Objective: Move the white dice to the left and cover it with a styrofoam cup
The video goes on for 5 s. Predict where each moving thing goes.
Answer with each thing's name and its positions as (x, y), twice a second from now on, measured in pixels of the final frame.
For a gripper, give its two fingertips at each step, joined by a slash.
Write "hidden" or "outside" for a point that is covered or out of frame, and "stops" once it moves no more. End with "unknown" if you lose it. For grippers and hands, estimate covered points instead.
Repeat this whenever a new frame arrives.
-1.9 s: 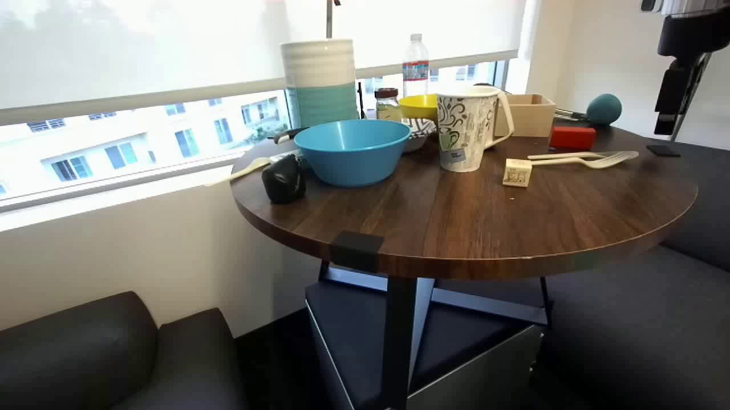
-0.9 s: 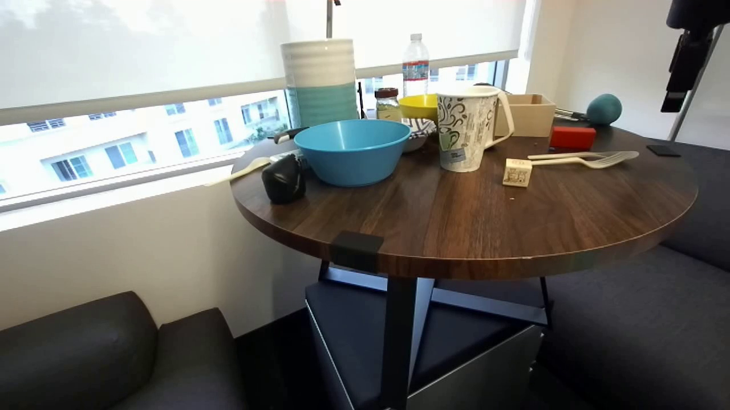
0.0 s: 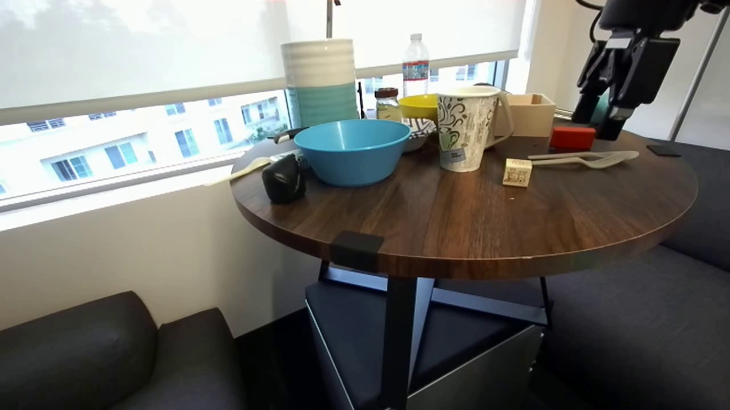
white dice: (517, 173) (517, 173) (517, 173) (517, 173) (517, 172) (515, 169) (497, 173) (469, 192) (444, 198) stops
gripper: (580, 122)/(602, 138) (573, 134)/(596, 150) (556, 135)/(576, 153) (527, 141)/(528, 159) (519, 161)/(517, 178) (513, 172)/(512, 179) (494, 173)/(496, 182) (465, 197)/(472, 209) (437, 196)/(444, 210) (436, 128)/(449, 147) (483, 45)/(478, 49)

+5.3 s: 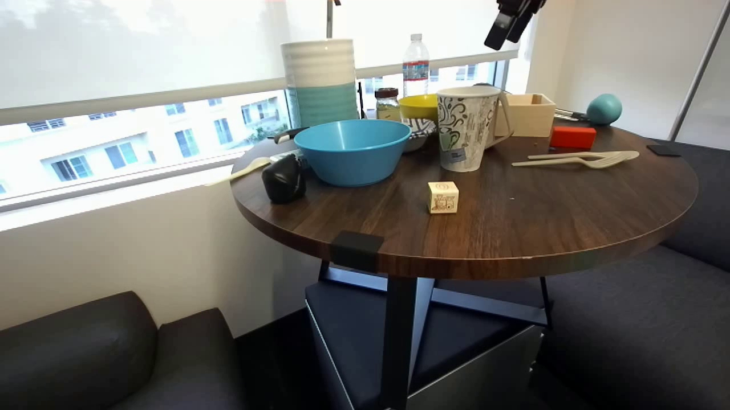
patterned disposable cup: (465, 129) (465, 129) (465, 129) (468, 128) (487, 126) (510, 138) (510, 148) stops
gripper: (510, 40)/(492, 48) (522, 80)/(503, 93) (514, 70)/(493, 82) (502, 83)/(481, 96) (521, 98)/(502, 115) (557, 100)/(543, 124) (586, 104)/(578, 133) (581, 66)/(575, 94) (529, 68)/(521, 90) (502, 112)/(489, 129) (478, 125)/(462, 143)

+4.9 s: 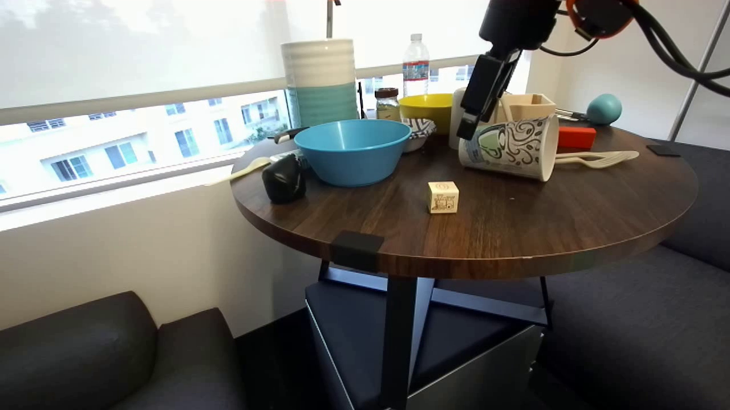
patterned disposable cup: (511, 147) (510, 148) (508, 141) (508, 120) (504, 107) (496, 107) (491, 107) (478, 101) (455, 108) (443, 126) (442, 138)
gripper: (481, 120)/(464, 136) (477, 139)/(460, 156) (469, 145)/(458, 157) (453, 120)/(449, 125) (440, 87)/(451, 81) (424, 66)/(439, 52) (428, 81)/(439, 73) (417, 68)/(430, 56) (398, 58)/(411, 47) (384, 95)/(396, 96) (385, 104)/(398, 111)

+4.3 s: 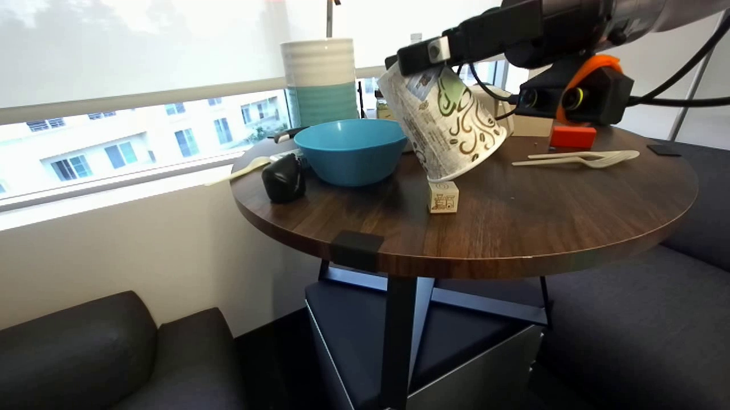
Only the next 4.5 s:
patterned disposable cup: (444, 120) (443, 132) (442, 145) (442, 156) (443, 161) stops
gripper: (389, 75)/(402, 70) (384, 105)/(396, 111) (385, 103)/(401, 110) (396, 108)/(415, 114) (402, 109)/(431, 119) (406, 63)/(443, 72) (432, 40)/(464, 35) (460, 56)/(490, 38) (503, 21)/outside (519, 17)/outside

